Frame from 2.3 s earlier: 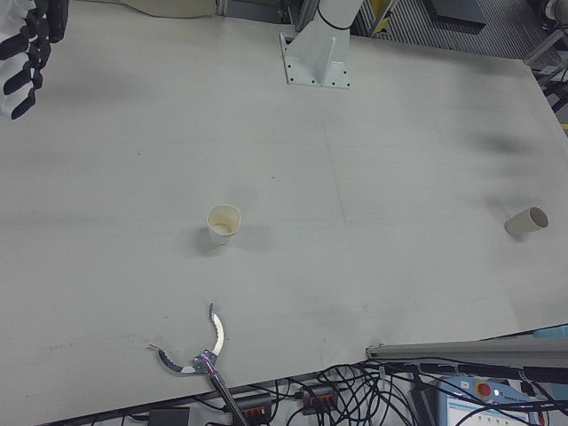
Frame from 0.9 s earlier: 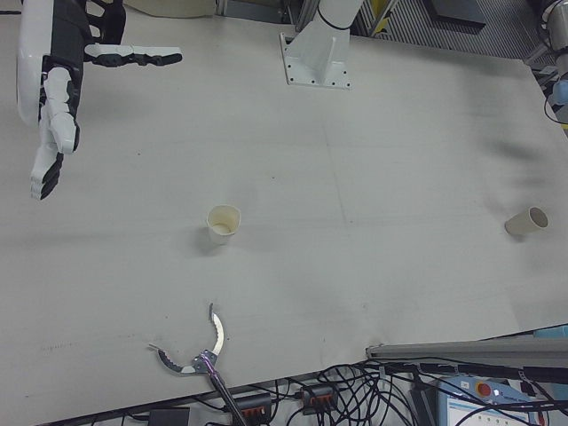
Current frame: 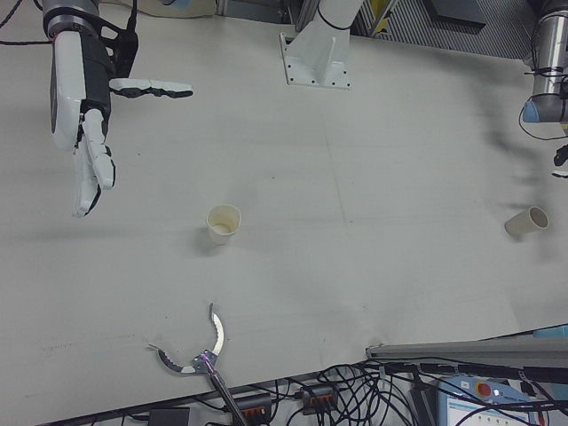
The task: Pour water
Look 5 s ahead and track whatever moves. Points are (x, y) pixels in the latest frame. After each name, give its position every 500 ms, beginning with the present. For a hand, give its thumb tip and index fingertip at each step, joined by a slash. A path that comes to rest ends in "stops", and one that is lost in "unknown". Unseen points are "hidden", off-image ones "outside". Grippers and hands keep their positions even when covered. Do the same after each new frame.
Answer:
beige paper cup: (526, 221) (526, 221) (526, 221) (526, 221) (526, 221) (526, 221) (526, 221) (529, 220) (537, 218) (546, 215) (553, 212)
left robot hand: (193, 91)/(109, 187) (186, 98)/(100, 195) (181, 104)/(91, 203) (180, 107)/(91, 206) (180, 111)/(91, 210) (177, 114)/(89, 214) (174, 118)/(85, 218) (174, 124)/(85, 224) (180, 134)/(96, 235) (186, 144)/(107, 246) (194, 154)/(122, 255)
right robot hand: (552, 174)/(566, 226) (540, 182)/(566, 234) (529, 189)/(566, 242) (520, 193)/(560, 246) (512, 196)/(553, 250) (509, 201)/(545, 249) (510, 206)/(536, 246) (513, 209)/(532, 241) (522, 209)/(539, 235) (532, 209)/(545, 228) (539, 208)/(551, 223)

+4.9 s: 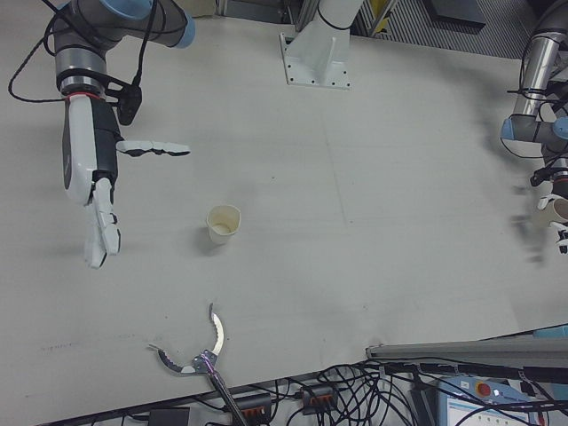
beige paper cup: (552, 213) (554, 211) (556, 209) (558, 207) (559, 206) stops
left robot hand: (190, 151)/(115, 254) (203, 162)/(142, 259) (217, 173)/(169, 263) (228, 183)/(191, 266) (228, 186)/(188, 262) (223, 190)/(175, 260) (217, 194)/(162, 258) (218, 197)/(161, 257) (225, 199)/(171, 259) (231, 201)/(182, 261) (237, 202)/(195, 261)
right robot hand: (539, 209)/(550, 224) (541, 206)/(552, 222) (543, 204)/(554, 220) (544, 202)/(556, 218) (546, 200)/(558, 216) stops

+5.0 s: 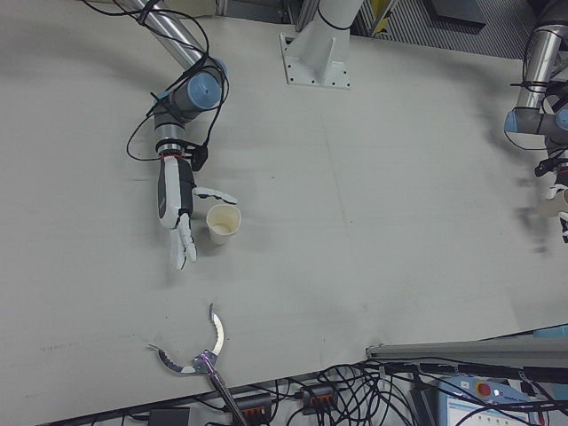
white paper cup: (224, 225) (224, 225) (224, 225) (224, 223) (224, 218) (229, 213) (238, 210) (258, 192) (279, 174) (303, 164) (330, 163)
beige paper cup: (560, 203) (560, 203) (560, 203) (560, 203) (560, 203) (560, 201) (559, 200) (513, 198) (466, 196) (428, 193) (400, 187)
left robot hand: (237, 202)/(194, 261) (238, 205)/(198, 263) (240, 207)/(201, 265) (241, 208)/(207, 261) (246, 203)/(222, 239) (253, 199)/(233, 227) (263, 194)/(243, 223) (273, 174)/(267, 208) (283, 154)/(291, 194) (301, 143)/(321, 184) (330, 144)/(359, 181)
right robot hand: (548, 198)/(559, 214) (548, 198)/(559, 214) (548, 198)/(559, 214) (548, 198)/(559, 214) (548, 197)/(560, 213) (548, 196)/(559, 211) (548, 194)/(558, 210) (503, 190)/(508, 207) (457, 186)/(458, 204) (419, 182)/(417, 201) (392, 178)/(389, 197)

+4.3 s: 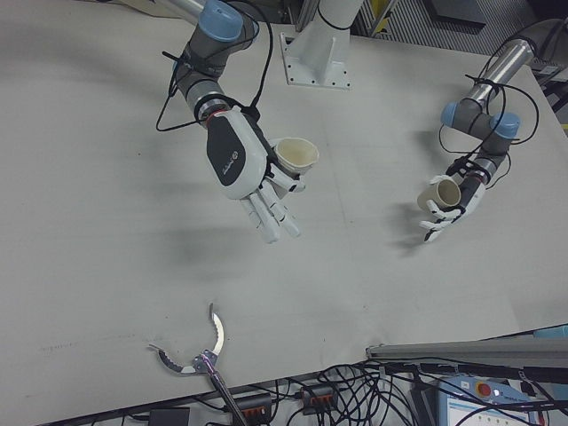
white paper cup: (291, 164) (318, 163) (345, 162) (345, 162) (311, 163) (277, 164) (219, 184) (158, 206) (147, 211) stops
beige paper cup: (439, 195) (412, 189) (385, 183) (383, 183) (411, 189) (438, 196) (487, 197) (538, 198) (553, 199) (549, 200) (543, 205)
left robot hand: (288, 142)/(304, 185) (317, 144)/(342, 182) (346, 145)/(380, 179) (345, 146)/(380, 179) (306, 146)/(333, 184) (268, 146)/(286, 188) (227, 171)/(223, 205) (185, 198)/(159, 224) (176, 206)/(146, 229) stops
right robot hand: (430, 184)/(429, 202) (404, 180)/(401, 199) (377, 175)/(373, 195) (374, 175)/(370, 194) (402, 179)/(399, 199) (429, 183)/(427, 203) (476, 188)/(479, 206) (525, 192)/(533, 209) (541, 194)/(552, 211) (537, 196)/(549, 212) (530, 193)/(548, 215)

